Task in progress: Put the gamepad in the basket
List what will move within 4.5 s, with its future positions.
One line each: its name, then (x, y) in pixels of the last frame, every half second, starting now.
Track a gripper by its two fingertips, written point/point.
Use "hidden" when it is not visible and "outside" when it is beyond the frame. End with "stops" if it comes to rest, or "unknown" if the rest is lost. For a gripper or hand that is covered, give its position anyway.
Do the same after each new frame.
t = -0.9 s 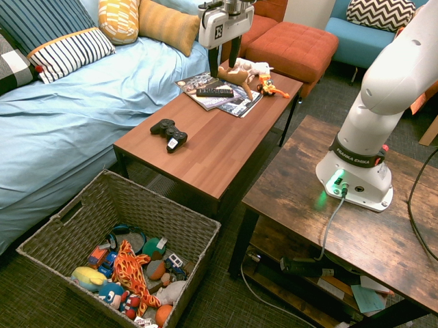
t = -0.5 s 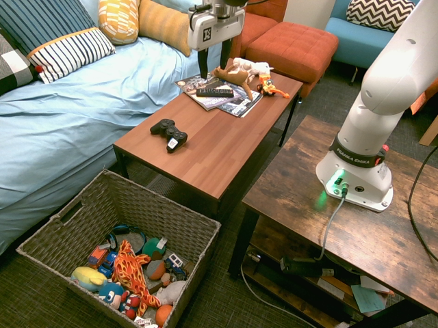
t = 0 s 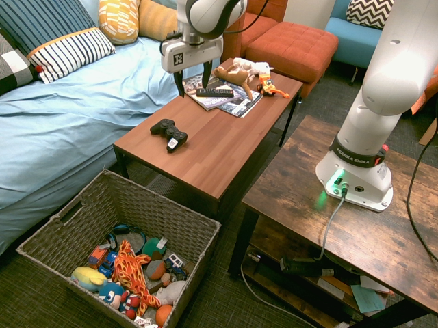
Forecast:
black gamepad: (169, 135) (169, 135) (169, 135) (169, 135) (169, 135) (169, 133) (148, 125) (125, 157) (119, 178) (129, 230)
robot gripper: (183, 97)/(204, 88) (170, 114)/(192, 107) (162, 131)/(183, 122) (160, 138)/(181, 129) (159, 141)/(181, 133) (164, 138)/(179, 133) (143, 131)/(159, 125) (119, 165)/(136, 157) (114, 185)/(131, 178) (124, 236)/(141, 228)

